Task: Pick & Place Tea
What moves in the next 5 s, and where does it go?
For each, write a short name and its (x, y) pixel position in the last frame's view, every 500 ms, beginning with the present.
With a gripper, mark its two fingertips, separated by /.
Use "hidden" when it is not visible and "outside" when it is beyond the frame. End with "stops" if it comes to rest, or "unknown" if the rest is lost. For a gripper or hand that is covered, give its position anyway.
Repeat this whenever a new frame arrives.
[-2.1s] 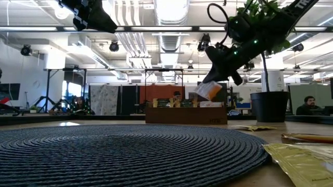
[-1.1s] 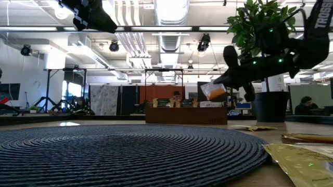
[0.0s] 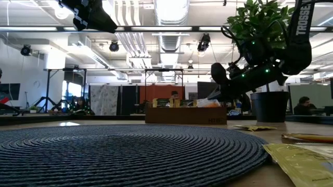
orange-yellow tea packet: (314, 138) (314, 138) (314, 138) (314, 138) (314, 138) (314, 138) (314, 138) (314, 138) (314, 138) (313, 137) (304, 135)
robot's left gripper: (115, 32)/(117, 29) (115, 32)/(117, 29) (115, 32)/(117, 29) (119, 35)/(121, 31) (126, 53)/(128, 50) (127, 60)/(128, 56) stops
robot's right gripper: (208, 100)/(208, 100) (205, 97)/(208, 100) (206, 90)/(211, 95) (231, 82)/(233, 86) (265, 93)/(267, 97) outside outside outside outside outside outside

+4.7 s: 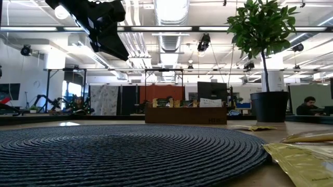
white and orange Tazo tea packet: hidden hidden (290, 43) (227, 2) hidden hidden hidden hidden hidden (189, 21) (188, 30)
orange-yellow tea packet: (313, 137) (298, 133) (294, 136) stops
robot's left gripper: (127, 59)/(128, 56) (127, 59)/(128, 56) (135, 51)/(136, 48) (152, 0)/outside (173, 3)/outside outside outside outside outside (184, 13)/(184, 13) (180, 30)/(180, 30)
robot's right gripper: outside outside (312, 45)/(312, 45) outside outside outside outside outside outside outside/(201, 9) (201, 22)/(206, 35)

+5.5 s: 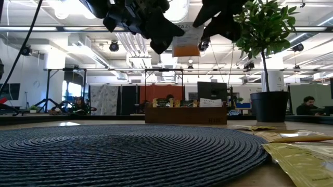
white and orange Tazo tea packet: (187, 39) (190, 45) (194, 51) (200, 72) (207, 92) (206, 95) (212, 96) (211, 102) (210, 105) stops
robot's left gripper: (183, 33)/(183, 33) (182, 36)/(182, 36) (184, 45)/(183, 42) (172, 60)/(172, 56) (169, 62)/(169, 57) (169, 63)/(169, 59) (168, 63)/(169, 59) (168, 64)/(169, 59) (168, 64)/(169, 60) (164, 70)/(165, 66) (163, 72)/(164, 67)
robot's right gripper: (195, 27)/(199, 37) (192, 34)/(193, 38) (197, 43)/(197, 43) (206, 66)/(206, 66) (209, 85)/(209, 85) (211, 89)/(211, 89) (215, 89)/(215, 89) (216, 100)/(216, 100) (214, 98)/(214, 98) (212, 91)/(214, 90) (222, 77)/(223, 78)

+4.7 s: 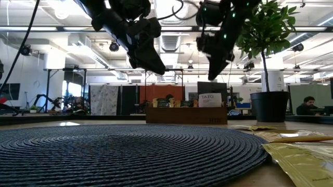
yellow and green tea packet: (254, 128) (254, 128) (254, 128) (254, 128) (254, 128) (253, 127) (252, 127) (249, 127) (245, 127) stops
robot's left gripper: (163, 73)/(164, 69) (164, 69)/(164, 64) (185, 70)/(183, 65) (207, 99)/(208, 97) (219, 119)/(221, 120) (219, 119)/(221, 122) (218, 120)/(220, 123) (219, 126)/(220, 129) (221, 123)/(223, 127) (223, 125)/(223, 129) (225, 122)/(225, 127)
robot's right gripper: (209, 81)/(211, 81) (237, 80)/(238, 81) (276, 97)/(277, 98) (269, 116)/(271, 117) (277, 128)/(280, 129) (273, 128)/(276, 129) (267, 119)/(270, 120) (258, 128)/(261, 129) (255, 128)/(257, 129) stops

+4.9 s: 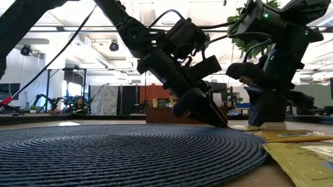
yellow and green tea packet: (245, 128) (242, 127) (241, 127) (240, 127) (239, 126) (228, 118) (211, 104) (193, 90) (175, 80) (160, 78) (158, 97)
robot's left gripper: (225, 122)/(225, 127) (222, 124)/(221, 129) (218, 127)/(218, 131) (218, 127)/(217, 132) (217, 126)/(217, 132) (220, 120)/(220, 125) (220, 120)/(221, 122) (209, 95)/(209, 95) (153, 68)/(153, 68) (151, 76)/(151, 76) (148, 92)/(148, 92)
robot's right gripper: (252, 126)/(255, 127) (253, 128)/(256, 129) (254, 124)/(257, 125) (256, 126)/(258, 127) (258, 132)/(261, 133) (253, 130)/(256, 131) (251, 129)/(253, 130) (234, 92)/(236, 94) (233, 61)/(234, 63) (231, 65)/(232, 67) (231, 70)/(233, 72)

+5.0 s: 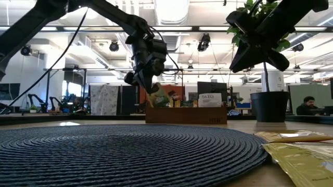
white and orange Tazo tea packet: (210, 106) (208, 106) (206, 106) (205, 106) (204, 106) (204, 106) (204, 106) (203, 106) (202, 106) (200, 106) (199, 106)
yellow and green tea packet: (158, 97) (159, 101) (157, 103) (162, 99) (160, 99) (160, 98) (156, 101) (155, 103) (154, 105) (153, 106) (152, 108)
wooden tea box: (186, 114) (185, 114) (183, 114) (182, 114) (182, 114) (182, 114) (181, 114) (180, 114) (178, 114) (176, 114) (174, 114)
robot's left gripper: (148, 92)/(148, 92) (148, 100)/(148, 99) (148, 101)/(149, 101) (154, 95)/(155, 95) (151, 93)/(151, 93) (151, 92)/(151, 92) (148, 92)/(148, 92) (147, 95)/(147, 95) (140, 98)/(140, 98) (142, 101)/(142, 101) (141, 95)/(142, 96)
robot's right gripper: (231, 70)/(233, 72) (231, 71)/(233, 72) (231, 71)/(233, 72) (232, 73)/(234, 74) (233, 74)/(235, 76) (234, 77)/(236, 78) stops

